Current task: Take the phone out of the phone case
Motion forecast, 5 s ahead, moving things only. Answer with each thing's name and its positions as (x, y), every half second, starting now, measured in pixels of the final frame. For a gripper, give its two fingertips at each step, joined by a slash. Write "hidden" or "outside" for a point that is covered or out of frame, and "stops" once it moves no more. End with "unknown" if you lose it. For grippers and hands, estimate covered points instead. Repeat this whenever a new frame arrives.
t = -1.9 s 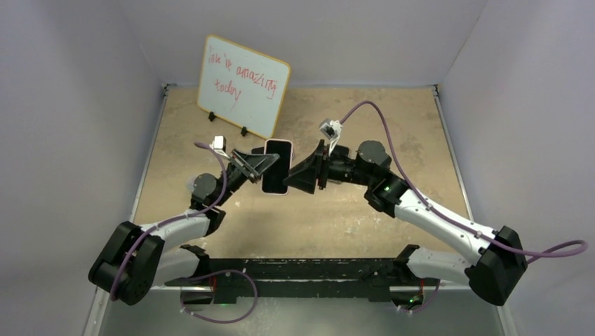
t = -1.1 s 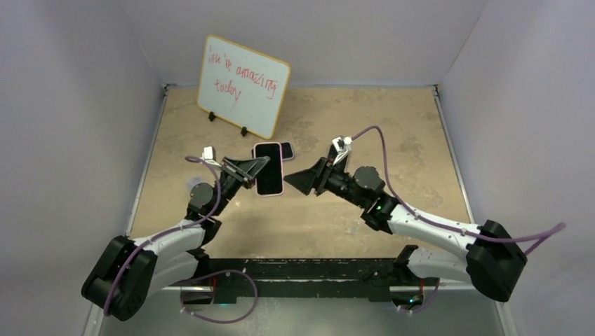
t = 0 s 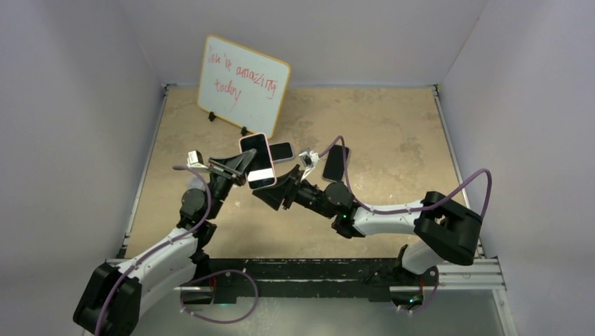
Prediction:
phone in pink case: (258, 162) (257, 161) (259, 162) (265, 166) (266, 168) (267, 168) (267, 168) (268, 166) stops
robot's left gripper: (256, 151)/(255, 149) (256, 151)/(255, 149) (256, 152)/(255, 150) (265, 154)/(264, 152) (265, 157)/(265, 155) (266, 157)/(266, 155) (267, 157)/(267, 156) (268, 155)/(267, 154) (265, 152)/(265, 152) (268, 151)/(267, 150) (271, 153)/(271, 152)
robot's right gripper: (253, 191)/(258, 184) (250, 190)/(254, 186) (251, 189)/(252, 187) (260, 191)/(262, 188) (273, 187)/(279, 180) (267, 206)/(274, 193) (266, 200)/(272, 191) (268, 197)/(273, 190) stops

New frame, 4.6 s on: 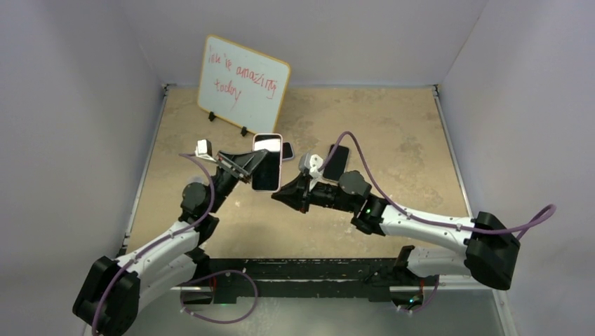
phone in pink case: (267, 162) (271, 162) (274, 163) (275, 163) (277, 163) (280, 164) (280, 164) (280, 166) (281, 169) (283, 173) (284, 176)
robot's left gripper: (269, 152)/(268, 151) (271, 153)/(271, 152) (277, 150)/(277, 149) (277, 151)/(278, 151) (279, 150)/(279, 150) (283, 153)/(283, 152) (281, 151)/(281, 150) (282, 157)/(282, 156) (283, 158)/(283, 157) (286, 163)/(286, 162) (289, 166)/(288, 165)
robot's right gripper: (270, 195)/(271, 193) (271, 203)/(273, 195) (275, 199)/(278, 191) (276, 194)/(278, 188) (277, 194)/(279, 188) (282, 197)/(282, 190) (282, 193)/(284, 186) (284, 195)/(291, 180) (289, 180)/(298, 170) (293, 163)/(299, 161) (299, 159)/(299, 159)

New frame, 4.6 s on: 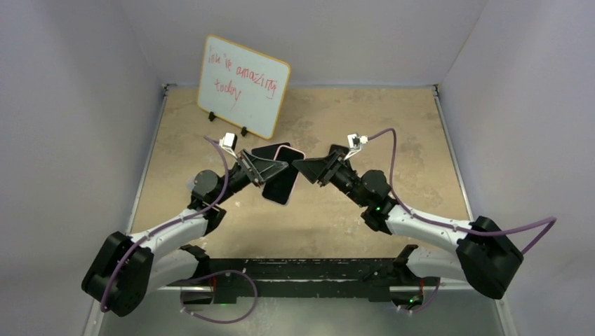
phone in pink case: (284, 174) (284, 177) (299, 175) (313, 170) (313, 169) (312, 167) (310, 165) (304, 164) (304, 166) (309, 169) (312, 169)
robot's left gripper: (287, 164)/(287, 163) (289, 166)/(288, 165) (282, 170)/(284, 168) (281, 182)/(283, 179) (285, 185)/(287, 180) (290, 185)/(291, 182) (289, 182)/(290, 179) (287, 184)/(287, 181) (286, 185)/(287, 181) (279, 182)/(282, 183) (285, 187)/(288, 188)
robot's right gripper: (294, 161)/(298, 159) (300, 159)/(300, 159) (314, 157)/(315, 157) (329, 157)/(329, 157) (330, 155)/(330, 155) (329, 154)/(329, 155) (326, 153)/(327, 154) (317, 153)/(318, 153) (317, 154)/(317, 154) (329, 155)/(329, 155) (329, 156)/(329, 156)

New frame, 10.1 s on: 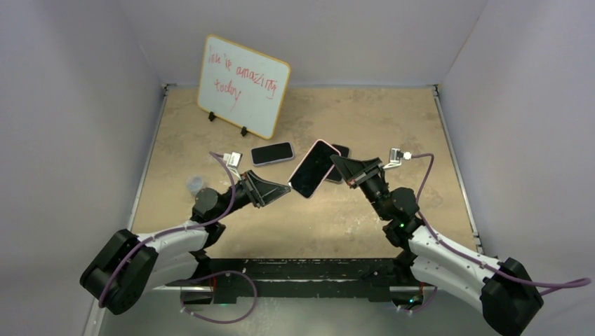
phone in pink case: (314, 169) (315, 168) (314, 168) (311, 167) (311, 165) (310, 162) (307, 159) (305, 160) (304, 166) (303, 164) (304, 159)
robot's right gripper: (331, 156)/(332, 156) (332, 155)/(332, 155) (331, 155)/(331, 156) (328, 156)/(328, 156) (327, 153)/(327, 154) (326, 152)/(326, 152) (324, 149)/(324, 149) (323, 148)/(323, 149) (321, 153)/(321, 153) (319, 152)/(319, 152) (320, 148)/(320, 148)

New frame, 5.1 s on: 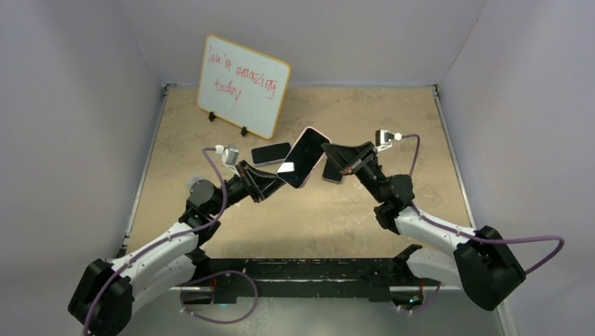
phone in pink case: (304, 158) (298, 164) (295, 174) (291, 190) (293, 197) (295, 200) (296, 201) (296, 201) (296, 201) (298, 194) (299, 192)
robot's left gripper: (284, 176)/(286, 177) (279, 175)/(284, 177) (274, 183)/(282, 185) (273, 205)/(281, 205) (273, 207)/(281, 207) (277, 203)/(284, 203) (276, 201)/(279, 201) (273, 212)/(274, 212) (273, 216)/(274, 216) (276, 217)/(277, 216) (278, 214)/(281, 213)
robot's right gripper: (320, 146)/(320, 146) (314, 153)/(314, 153) (307, 161)/(308, 161) (301, 177)/(301, 177) (297, 185)/(302, 187) (298, 190)/(311, 188) (291, 207)/(304, 194) (286, 218)/(297, 201) (283, 219)/(290, 201) (289, 208)/(291, 204) (290, 199)/(295, 192)

